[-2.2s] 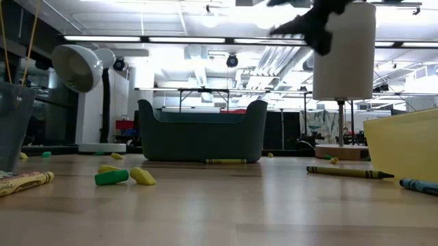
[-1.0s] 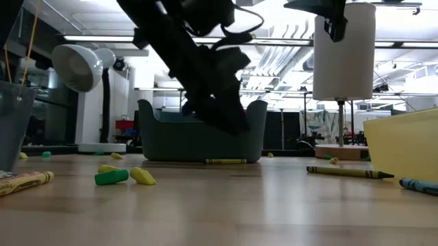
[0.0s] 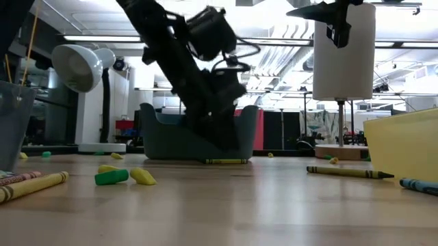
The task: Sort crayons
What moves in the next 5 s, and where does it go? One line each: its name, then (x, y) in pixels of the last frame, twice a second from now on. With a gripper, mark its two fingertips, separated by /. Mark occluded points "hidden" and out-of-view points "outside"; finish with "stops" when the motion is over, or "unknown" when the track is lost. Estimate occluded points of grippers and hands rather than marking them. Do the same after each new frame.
dark green crayon: (350, 172) (350, 172) (350, 172) (350, 172) (350, 172) (350, 172) (350, 172) (350, 172) (327, 151) (160, 62) (60, 8)
robot's left gripper: (229, 147)/(238, 145) (223, 164)/(226, 164) (197, 35)/(197, 35) outside outside outside outside outside outside outside outside
robot's right gripper: outside/(285, 13) outside/(285, 14) outside/(287, 18) outside/(287, 19) outside/(287, 19) outside/(292, 6) (311, 105)/(321, 111) (316, 172)/(324, 168) (282, 144)/(283, 144) outside outside

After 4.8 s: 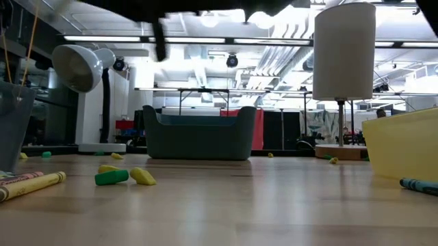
blue crayon: (421, 187) (421, 187) (421, 187) (421, 187) (421, 187) (421, 187) (421, 187) (421, 187) (421, 187) (426, 187) (431, 188)
robot's right gripper: outside outside outside/(61, 21) (294, 79)/(304, 100) (375, 128)/(392, 139) (411, 132)/(430, 141) (405, 179)/(429, 182) (408, 195)/(428, 195) (407, 205)/(428, 204) (398, 218)/(422, 218) (388, 209)/(404, 209)

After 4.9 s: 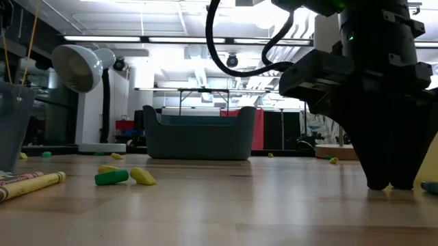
olive crayon: hidden hidden hidden hidden hidden hidden hidden hidden (292, 174) (279, 170) (262, 165)
robot's right gripper: (398, 218)/(416, 217) (330, 129)/(338, 134) outside outside outside outside outside (308, 111)/(307, 110) (406, 78)/(406, 79) outside (279, 47)/(284, 64)

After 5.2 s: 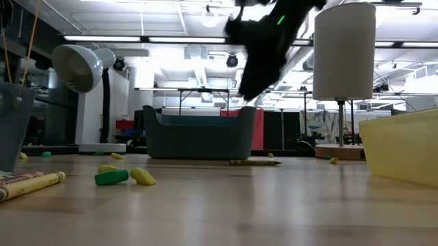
teal plastic bin: (199, 134) (179, 134) stops
olive crayon: (255, 163) (248, 161) (264, 162) hidden hidden hidden hidden hidden hidden hidden hidden
robot's right gripper: (241, 97)/(244, 103) (239, 160)/(239, 157) (257, 165)/(256, 165) (97, 4)/(97, 4) outside outside (263, 22)/(261, 48) outside outside outside outside

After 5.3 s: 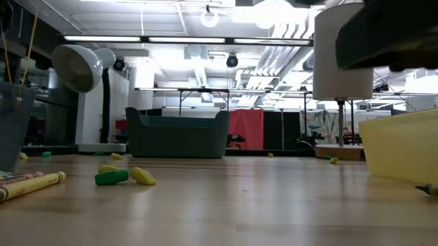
dark-tipped olive crayon: (430, 189) (335, 10) hidden (294, 29) hidden (160, 20) hidden hidden hidden hidden hidden
robot's left gripper: outside outside outside outside outside outside outside outside outside outside (78, 72)/(101, 53)
robot's right gripper: outside outside outside (286, 44)/(286, 44) (228, 8)/(228, 8) (173, 29)/(173, 29) outside outside (158, 30)/(154, 56) (316, 52)/(294, 76) (355, 61)/(349, 90)

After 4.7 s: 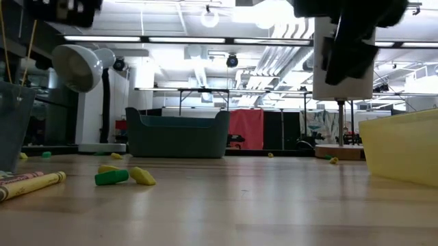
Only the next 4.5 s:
yellow crayon: (31, 186) (31, 188) (31, 191) (32, 193) (34, 192) (36, 191) (66, 193) (74, 192) stops
salmon pink crayon: (21, 179) (19, 180) (17, 181) (22, 183) (58, 187) (94, 191) (114, 189) stops
navy blue crayon: hidden hidden hidden hidden hidden (31, 183) (49, 188) (65, 188) stops
dark green crayon: hidden hidden hidden hidden hidden (53, 197) (87, 196) stops
green eraser cap: (112, 178) (112, 178) (112, 178) (115, 178) (132, 178) (149, 178) stops
yellow eraser cap: (142, 176) (142, 176) (142, 176) (144, 176) (150, 175) (156, 174) (156, 174) (156, 174) hidden hidden
robot's left gripper: outside (68, 110)/(100, 102) (21, 172)/(63, 175) (53, 190)/(65, 192) (107, 82)/(107, 82) outside outside outside outside outside
robot's right gripper: (339, 48)/(330, 80) (355, 65)/(347, 93) (345, 70)/(338, 95) (344, 70)/(337, 95) (344, 70)/(336, 94) (336, 71)/(329, 94) (288, 1)/(285, 42) outside (131, 29)/(174, 64) (112, 169)/(176, 187)

